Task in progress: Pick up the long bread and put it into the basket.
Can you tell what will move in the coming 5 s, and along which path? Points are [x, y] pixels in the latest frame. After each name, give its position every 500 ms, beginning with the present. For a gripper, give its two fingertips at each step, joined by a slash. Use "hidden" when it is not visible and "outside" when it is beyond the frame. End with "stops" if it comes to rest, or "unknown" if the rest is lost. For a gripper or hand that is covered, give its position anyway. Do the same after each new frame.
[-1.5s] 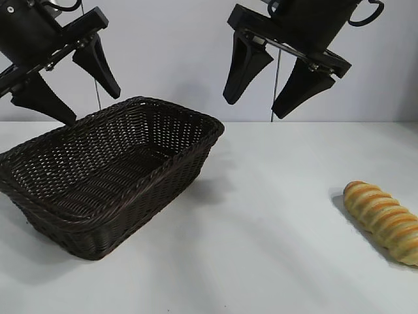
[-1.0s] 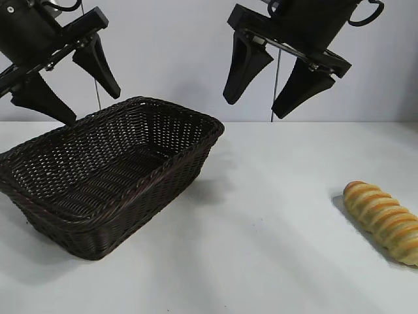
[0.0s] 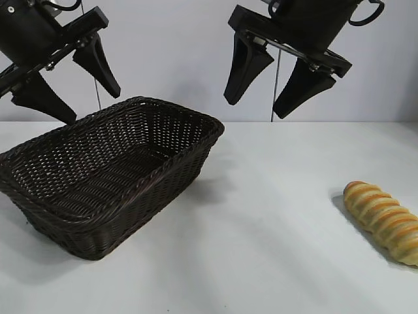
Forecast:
dark wicker basket: [106, 174] [106, 174] [106, 174] [106, 174] [106, 174] [106, 174] [106, 174] [106, 174] [107, 174] [110, 175] [117, 180]
left gripper: [73, 123]/[118, 97] [43, 113]/[93, 84] [13, 103]/[69, 71] [1, 115]/[48, 84] [0, 135]/[32, 106] [0, 153]/[19, 125] [0, 166]/[19, 138] [0, 185]/[26, 156] [6, 208]/[38, 180] [22, 223]/[39, 198] [27, 229]/[39, 215]

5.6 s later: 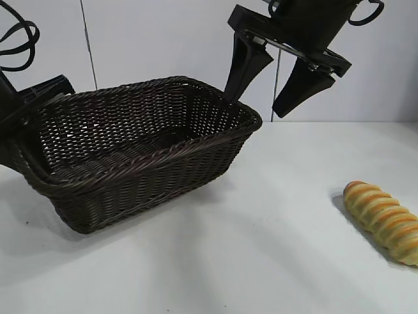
dark wicker basket: [134, 151] [138, 143] [153, 167] [169, 169] [170, 179] [170, 181] [170, 183] stops
left gripper: [41, 183]/[51, 174] [41, 165]/[54, 158] [60, 173]/[73, 167] [79, 171]/[92, 167] [81, 177]/[96, 173] [71, 171]/[99, 162] [61, 165]/[103, 152] [54, 149]/[106, 132] [66, 106]/[119, 83] [85, 109]/[138, 83] [87, 121]/[140, 93]

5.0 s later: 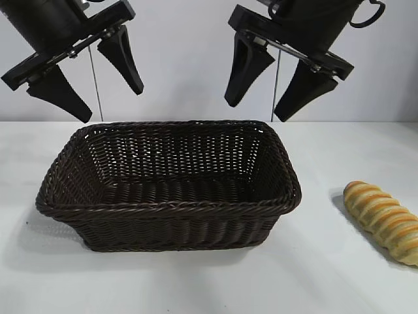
long ridged bread: [385, 222] [385, 222] [385, 222] [385, 222] [385, 222] [386, 222] [387, 223] [387, 210] [384, 157] [368, 109] [313, 103]
right gripper: [231, 106]/[281, 121] [295, 126]/[347, 127] [340, 131]/[391, 122] [359, 152]/[406, 142] [372, 184]/[417, 174] [366, 207]/[417, 196] [367, 228]/[411, 216] [378, 211]/[404, 201] [372, 156]/[399, 146] [354, 107]/[381, 99] [299, 103]/[326, 94]

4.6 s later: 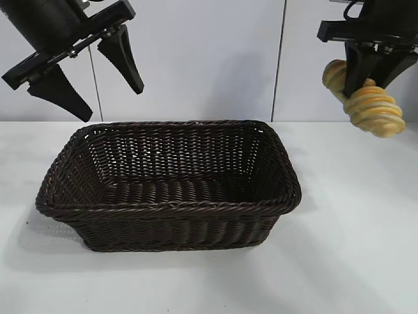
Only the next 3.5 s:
long ridged bread: [364, 99] [293, 105] [231, 115] [209, 147] [197, 176] [192, 188] stops
right gripper: [350, 97]/[377, 90] [280, 105]/[307, 95] [217, 116]/[243, 105] [198, 141]/[226, 132] [188, 135]/[229, 133] [193, 122]/[239, 124] [207, 103]/[254, 109] [222, 85]/[269, 94]

